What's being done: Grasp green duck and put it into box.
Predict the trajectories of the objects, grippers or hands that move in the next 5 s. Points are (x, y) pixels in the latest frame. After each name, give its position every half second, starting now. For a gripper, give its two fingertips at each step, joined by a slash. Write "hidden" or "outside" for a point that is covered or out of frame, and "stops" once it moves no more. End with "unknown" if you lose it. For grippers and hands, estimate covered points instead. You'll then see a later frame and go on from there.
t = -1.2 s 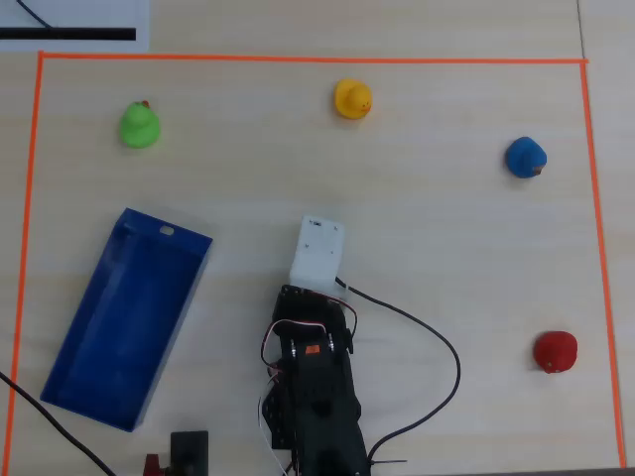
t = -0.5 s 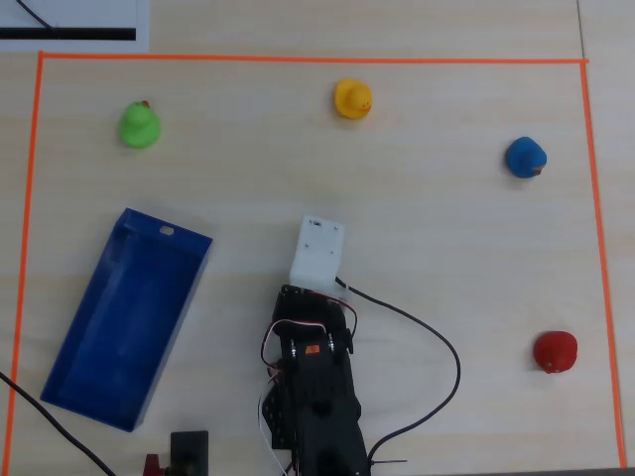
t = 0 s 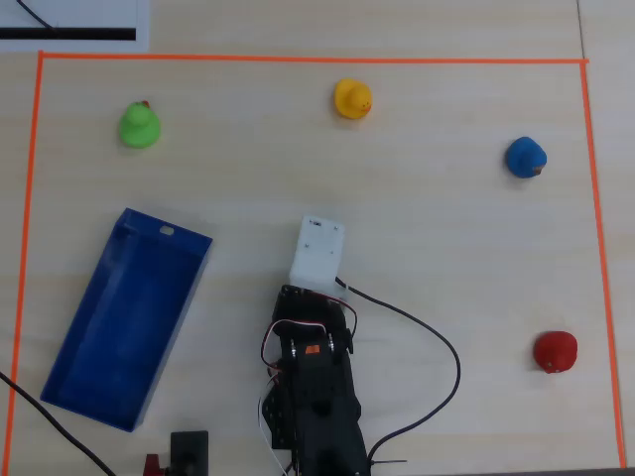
green rubber duck: (140, 125) (140, 125) (140, 125) (140, 125) hidden hidden hidden hidden hidden hidden (101, 123)
gripper: (303, 292)/(301, 292) (303, 292)/(301, 292) (305, 290)/(294, 288) (262, 219)/(235, 215) (212, 155)/(183, 154) (137, 151)/(105, 153) (147, 107)/(117, 111) (142, 90)/(112, 101) (144, 94)/(116, 106) (149, 104)/(126, 113) (118, 84)/(108, 84)

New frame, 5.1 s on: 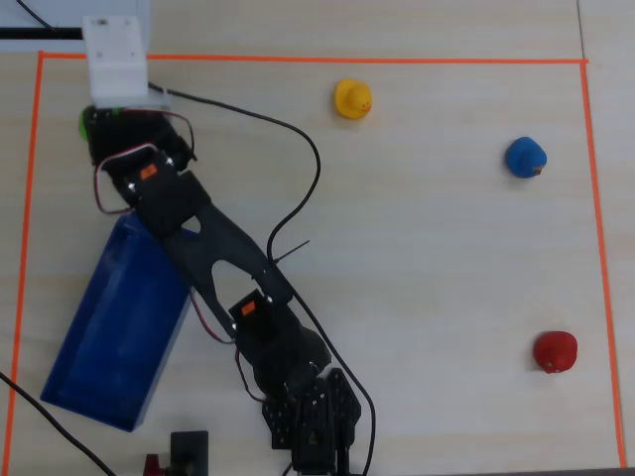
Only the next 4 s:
green rubber duck: (101, 123) hidden hidden hidden (136, 357) stops
gripper: (106, 113)/(95, 113) (163, 252)/(153, 252) (152, 294)/(142, 294) (136, 315)/(123, 317) (146, 258)/(116, 259) (282, 145)/(282, 145) (299, 211)/(299, 211) (304, 293)/(304, 293) (307, 293)/(305, 293)

